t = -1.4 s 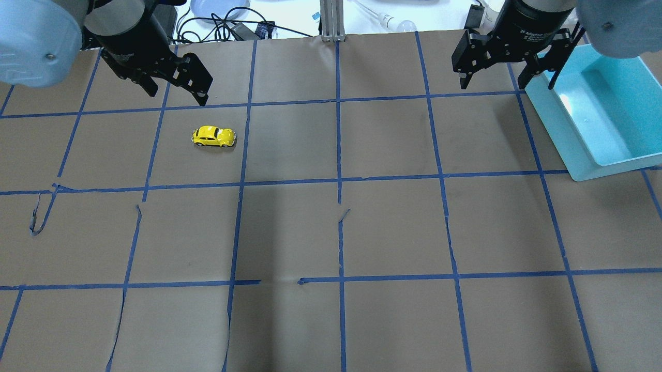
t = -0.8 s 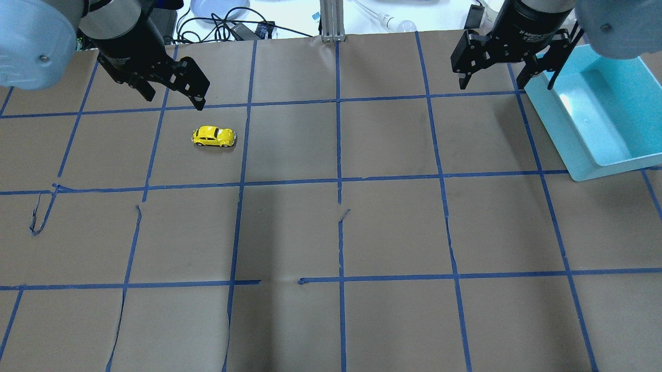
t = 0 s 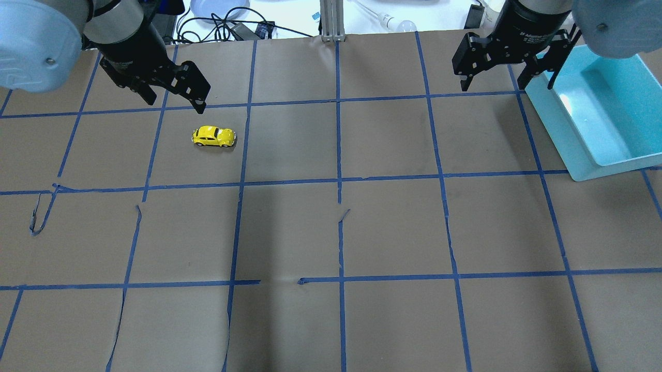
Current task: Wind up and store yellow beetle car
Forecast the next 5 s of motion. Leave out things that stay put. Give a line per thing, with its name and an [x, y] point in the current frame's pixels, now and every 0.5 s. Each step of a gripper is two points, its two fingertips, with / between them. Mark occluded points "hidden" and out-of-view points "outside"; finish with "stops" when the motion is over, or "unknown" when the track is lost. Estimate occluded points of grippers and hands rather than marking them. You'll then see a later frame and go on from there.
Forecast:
robot's left gripper: [156, 102]/[202, 109] [155, 103]/[201, 110] [155, 103]/[201, 110] [155, 104]/[201, 108] [161, 108]/[208, 94] [177, 113]/[210, 85] [190, 126]/[209, 95] [206, 139]/[218, 110] [210, 150]/[222, 124] [206, 152]/[216, 126] [210, 147]/[215, 132]
robot's right gripper: [465, 87]/[518, 85] [462, 87]/[514, 86] [463, 87]/[515, 87] [460, 87]/[511, 87] [458, 88]/[510, 88] [459, 87]/[511, 87] [458, 90]/[509, 91] [456, 94]/[507, 95] [456, 94]/[507, 95] [456, 93]/[507, 94] [458, 89]/[510, 89]

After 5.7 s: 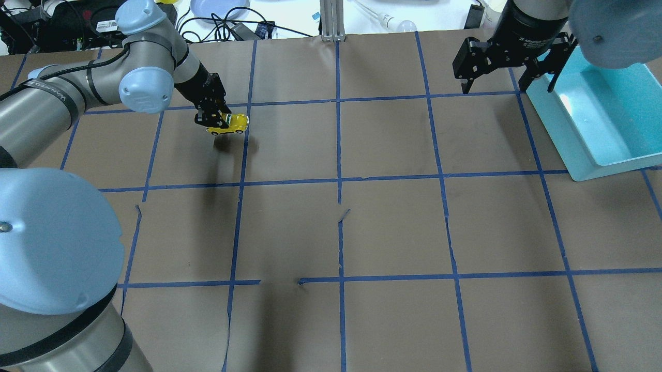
yellow beetle toy car: [228, 124] [255, 121] [260, 131] [250, 135] [232, 137] [207, 140] [182, 142] [165, 146] [177, 147] [331, 157] [461, 167]
robot's left gripper: [224, 128]/[226, 116] [259, 123]/[259, 111] [259, 132]/[260, 120] [251, 138]/[253, 126] [235, 138]/[237, 127] [211, 142]/[214, 131] [185, 144]/[187, 133] [163, 151]/[167, 140] [151, 147]/[159, 124] [146, 132]/[159, 102] [106, 117]/[138, 92]

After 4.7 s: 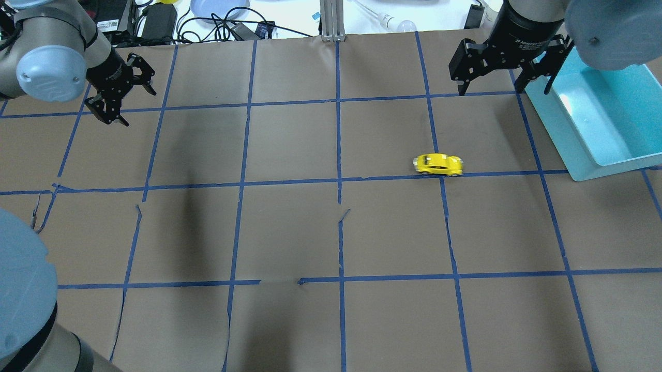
yellow beetle toy car: [438, 164] [482, 170] [527, 175] [550, 178] [550, 178] [550, 178] [550, 178] [550, 178] [550, 178] [550, 175] [548, 164]
robot's left gripper: [135, 126]/[155, 97] [76, 103]/[119, 82] [44, 85]/[97, 72] [56, 83]/[111, 74] [118, 79]/[168, 78] [139, 94]/[186, 97] [135, 96]/[183, 98] [133, 99]/[182, 101] [138, 112]/[186, 115] [136, 117]/[184, 119] [135, 118]/[183, 120]
robot's right gripper: [463, 91]/[515, 89] [462, 92]/[514, 90] [458, 96]/[508, 91] [496, 111]/[529, 86] [534, 151]/[545, 120] [564, 175]/[564, 143] [561, 178]/[557, 146] [557, 184]/[552, 152] [552, 185]/[548, 161] [549, 179]/[546, 164] [548, 165]/[546, 149]

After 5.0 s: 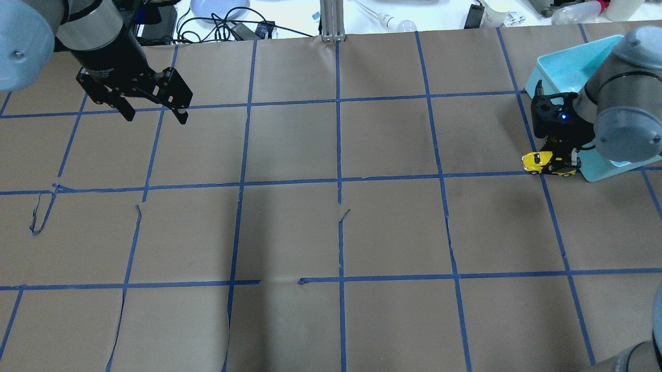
yellow beetle toy car: [548, 163] [585, 110] [596, 105] [602, 108] [602, 117] [602, 125] stops
robot's right gripper: [548, 165]/[546, 149] [586, 115]/[582, 99] [600, 103]/[591, 89] [607, 114]/[598, 101] [609, 121]/[599, 107] [616, 121]/[598, 94] [608, 98]/[605, 65] [538, 79]/[558, 47] [456, 78]/[497, 55] [428, 71]/[482, 64] [430, 72]/[484, 69]

